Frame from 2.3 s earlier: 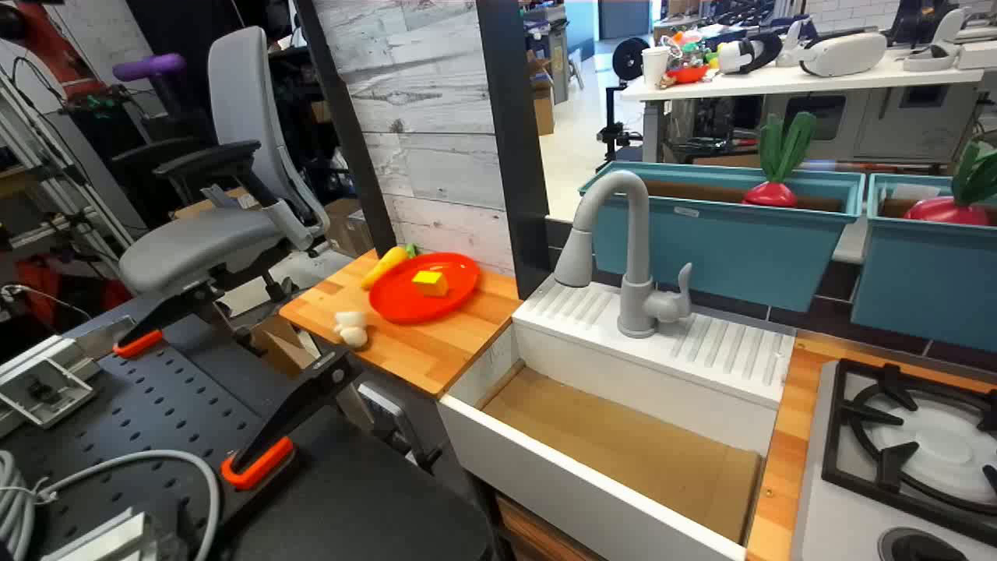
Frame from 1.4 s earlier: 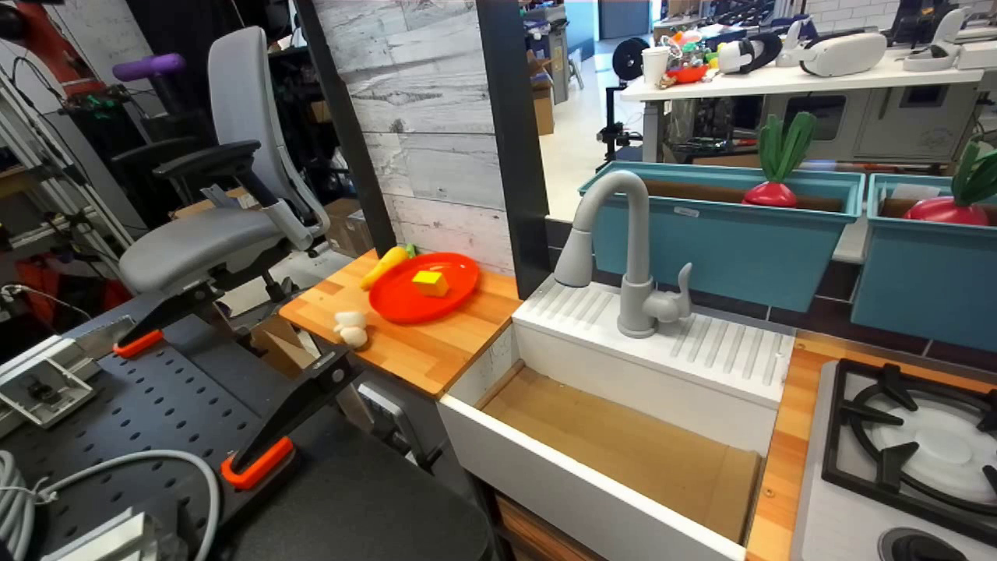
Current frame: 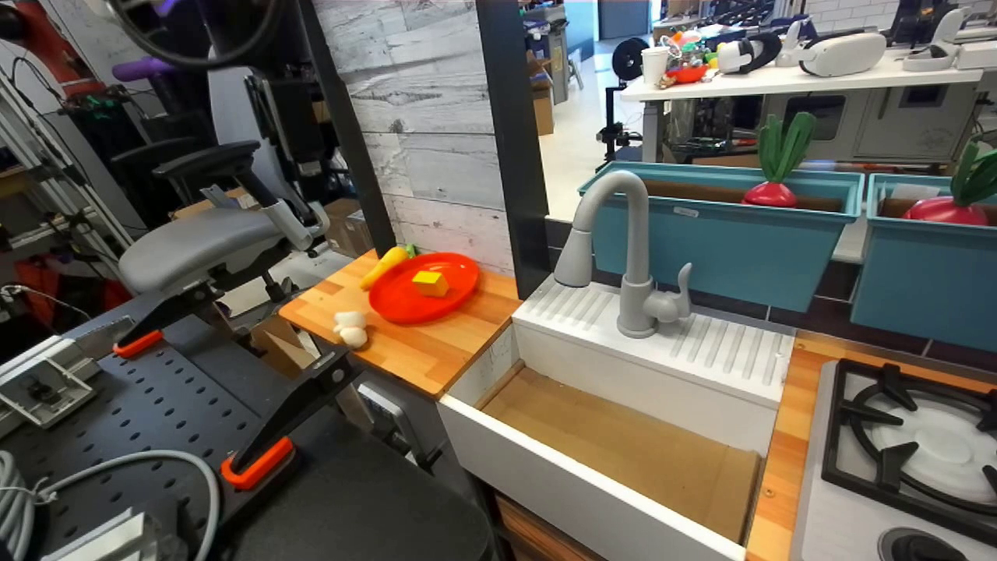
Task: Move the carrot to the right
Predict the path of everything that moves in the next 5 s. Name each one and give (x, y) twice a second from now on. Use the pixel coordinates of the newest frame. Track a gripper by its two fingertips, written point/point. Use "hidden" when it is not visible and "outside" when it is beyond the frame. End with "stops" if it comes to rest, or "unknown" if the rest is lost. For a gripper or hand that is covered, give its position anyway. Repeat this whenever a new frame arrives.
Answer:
gripper: (315, 197)/(296, 180) (357, 235)/(334, 215) (366, 255)/(342, 237) (381, 266)/(356, 248) (386, 275)/(361, 258) (386, 273)/(359, 257) (394, 249)/(366, 234) (400, 256)/(369, 247) (405, 273)/(382, 268) (403, 270)/(392, 269) (411, 269)/(383, 265)

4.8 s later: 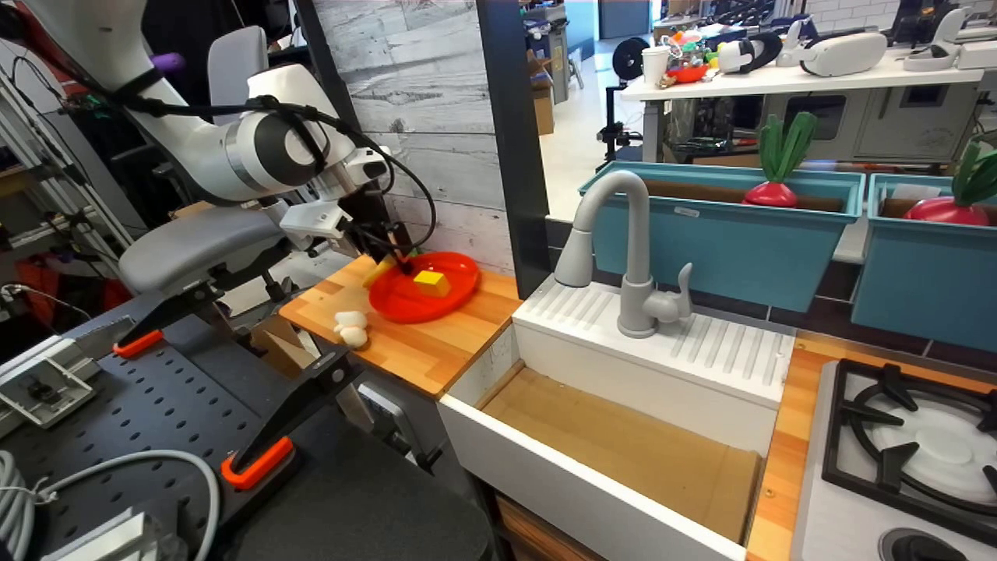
toy carrot: (389, 262) (390, 262) (391, 262) (389, 260) (387, 257) (384, 252) (379, 243) (408, 259) (425, 282) (439, 305) (453, 329)
gripper: (408, 271)/(387, 268) (410, 264)/(378, 260) (404, 261)/(380, 259) (403, 259)/(396, 259) (400, 258)/(397, 258) (387, 242)/(384, 242) (386, 237)/(382, 237) (419, 256)/(416, 254) (436, 292)/(433, 289) (457, 322)/(454, 318) (462, 333)/(460, 329)

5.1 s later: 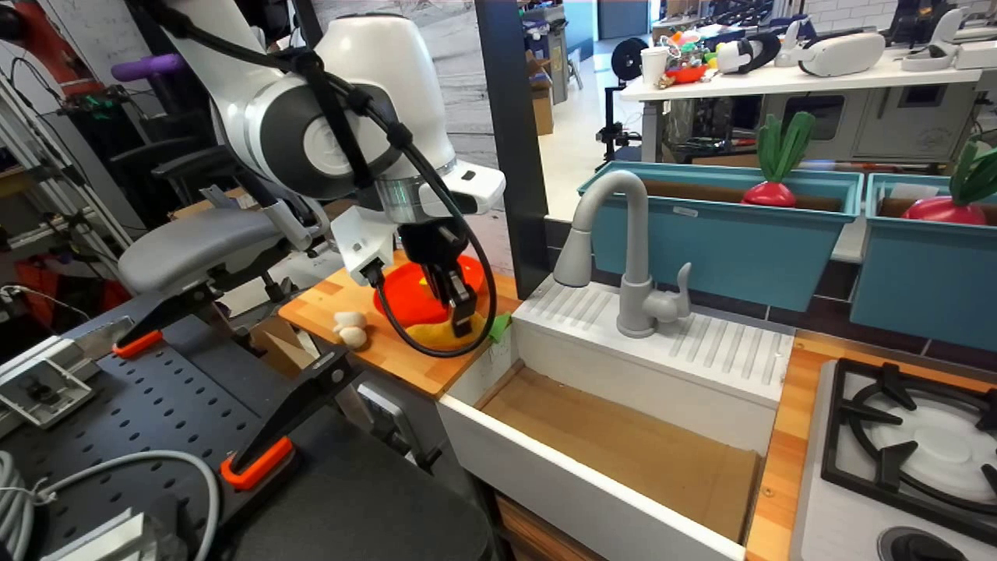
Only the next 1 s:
gripper: (462, 333)/(460, 330) (466, 334)/(453, 318) (446, 313)/(421, 286)

